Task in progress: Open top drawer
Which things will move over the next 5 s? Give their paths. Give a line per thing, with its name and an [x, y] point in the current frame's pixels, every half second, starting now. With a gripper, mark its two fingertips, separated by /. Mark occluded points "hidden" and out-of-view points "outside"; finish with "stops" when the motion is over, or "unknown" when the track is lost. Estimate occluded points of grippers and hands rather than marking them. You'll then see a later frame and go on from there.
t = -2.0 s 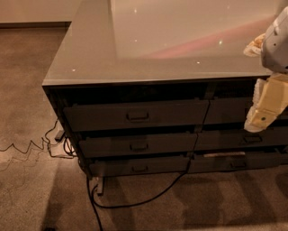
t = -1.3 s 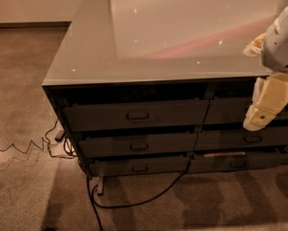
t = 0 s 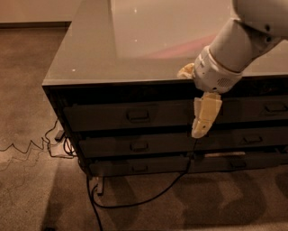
robot gripper: [179, 75]/[196, 136] [178, 80]/[194, 138] [170, 89]/[183, 141] [162, 94]/[174, 141] [154, 98]/[165, 142] [150, 101]/[160, 142] [154, 100]/[159, 139] [159, 97]/[162, 134] [158, 98]/[161, 134] [155, 99]/[158, 134] [152, 98]/[153, 132]

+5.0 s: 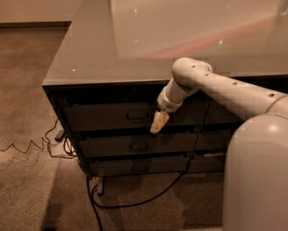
grey drawer with metal handle: [136, 109] [136, 111] [136, 113] [137, 116] [137, 118] [137, 116] [137, 116] [137, 119] [137, 123] [138, 128] [138, 130]
green chip bag: [139, 93] [138, 95] [138, 97] [138, 99] [137, 102] [137, 99] [137, 100] [137, 103] [137, 107] [137, 113] [137, 114]
robot gripper: [152, 98]/[153, 132] [154, 110]/[155, 125] [154, 114]/[156, 124] [155, 115]/[156, 125] [155, 116]/[156, 127] [153, 114]/[155, 129] [154, 108]/[158, 144] [156, 114]/[158, 142] [160, 125]/[161, 134] [161, 132]/[162, 143] [161, 134]/[163, 146]

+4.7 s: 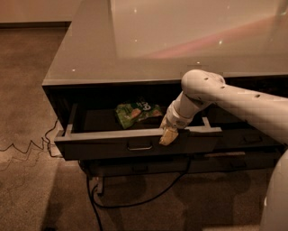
robot gripper: [161, 133]/[162, 143] [162, 135]/[163, 147] [162, 137]/[164, 148] [162, 135]/[164, 151] [164, 125]/[166, 157] [165, 118]/[168, 161] [164, 117]/[170, 161] [164, 118]/[171, 162] [164, 120]/[175, 166] [166, 125]/[177, 167] [170, 138]/[176, 162]

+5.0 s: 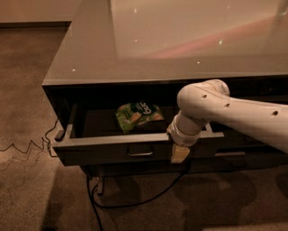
grey drawer with metal handle: [138, 132] [139, 139] [139, 145] stops
green chip bag: [138, 116] [139, 124] [140, 131] [139, 131] [139, 130] stops
robot gripper: [170, 138]/[176, 162] [173, 150]/[178, 166] [177, 162]/[180, 170] [177, 162]/[180, 170] [176, 157]/[180, 170] [174, 149]/[180, 173] [172, 138]/[182, 181] [170, 132]/[182, 188] [171, 133]/[183, 191] [172, 135]/[183, 187] [170, 140]/[176, 166]

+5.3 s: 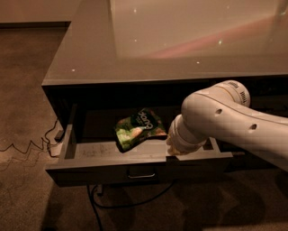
grey drawer with metal handle: [139, 143] [139, 143] [139, 143] [139, 143] [139, 146] [139, 150] [140, 152] [140, 157] [141, 160] [141, 162] [141, 162]
green chip bag: [139, 129] [139, 129] [139, 129] [139, 129] [139, 131] [139, 137] [140, 139] [140, 145] [141, 148] [141, 150] [141, 151]
robot gripper: [169, 143]/[171, 153] [168, 139]/[170, 146] [170, 140]/[172, 146] [172, 143]/[175, 149] [176, 152]/[178, 157] [180, 158]/[183, 163] [184, 160]/[187, 165] [185, 164]/[189, 169] [187, 167]/[190, 173] [188, 170]/[191, 176] [188, 171]/[192, 177]

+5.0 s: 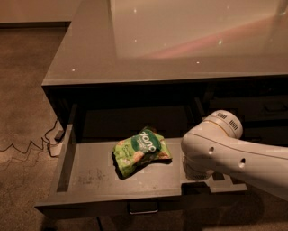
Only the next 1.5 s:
grey drawer with metal handle: [141, 162] [141, 162] [142, 169] [143, 175]
green chip bag: [141, 151] [141, 151] [141, 159] [142, 168]
robot gripper: [188, 171]/[192, 177] [188, 170]/[192, 178] [186, 160]/[194, 192] [185, 151]/[195, 204]

